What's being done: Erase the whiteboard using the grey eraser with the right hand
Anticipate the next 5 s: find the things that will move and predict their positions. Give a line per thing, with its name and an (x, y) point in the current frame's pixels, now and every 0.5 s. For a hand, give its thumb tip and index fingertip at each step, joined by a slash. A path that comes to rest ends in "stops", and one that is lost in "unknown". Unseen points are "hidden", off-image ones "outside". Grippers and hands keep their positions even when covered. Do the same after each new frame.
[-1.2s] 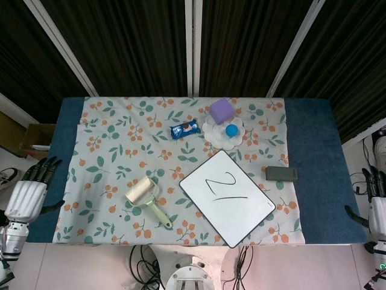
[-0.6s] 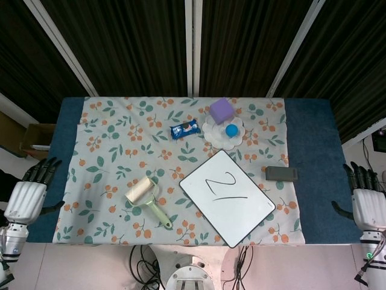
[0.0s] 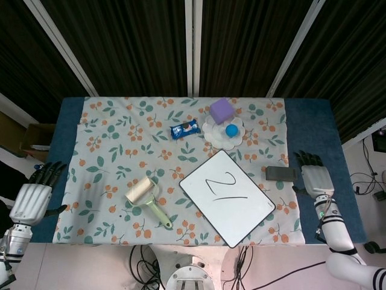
grey eraser: (282, 174) (282, 174) (282, 174) (281, 175) (281, 174) (274, 174) (250, 187) (237, 203) (228, 197) (219, 186) (214, 175)
left robot hand: (66, 206)/(66, 164) (67, 207)/(67, 165) (68, 208)/(69, 167) (68, 208)/(69, 167) (68, 208)/(69, 167) (67, 208)/(67, 167) (66, 207)/(65, 166) (65, 209)/(64, 168) (62, 210)/(60, 168) (59, 210)/(57, 168) (59, 208)/(57, 167)
right robot hand: (293, 187)/(294, 153) (278, 182)/(276, 159) (277, 182)/(276, 164) (277, 181)/(275, 165) (277, 181)/(275, 165) (270, 181)/(268, 165) (249, 195)/(243, 179) (236, 211)/(227, 194) (227, 205)/(218, 189) (218, 194)/(209, 178) (213, 183)/(204, 167)

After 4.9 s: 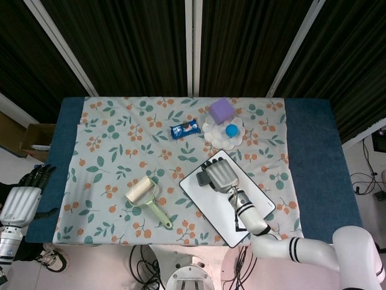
grey eraser: (212, 175) (230, 173) (238, 187) (244, 201) (240, 195) (228, 175) (223, 172) (220, 179) (247, 197) (269, 177) (290, 163)
left robot hand: (58, 208)/(55, 167) (65, 208)/(65, 167) (68, 209)/(69, 168) (68, 209)/(69, 168) (66, 208)/(66, 167) (61, 208)/(60, 167) (59, 209)/(59, 168) (60, 210)/(60, 168) (63, 211)/(64, 169) (66, 210)/(67, 169) (67, 210)/(69, 169)
right robot hand: (210, 184)/(202, 167) (227, 181)/(220, 164) (237, 196)/(228, 178) (242, 210)/(233, 193) (239, 204)/(231, 187) (226, 182)/(219, 166) (221, 180)/(213, 164) (219, 187)/(210, 171) (245, 205)/(236, 189) (267, 185)/(261, 169) (285, 171)/(283, 154)

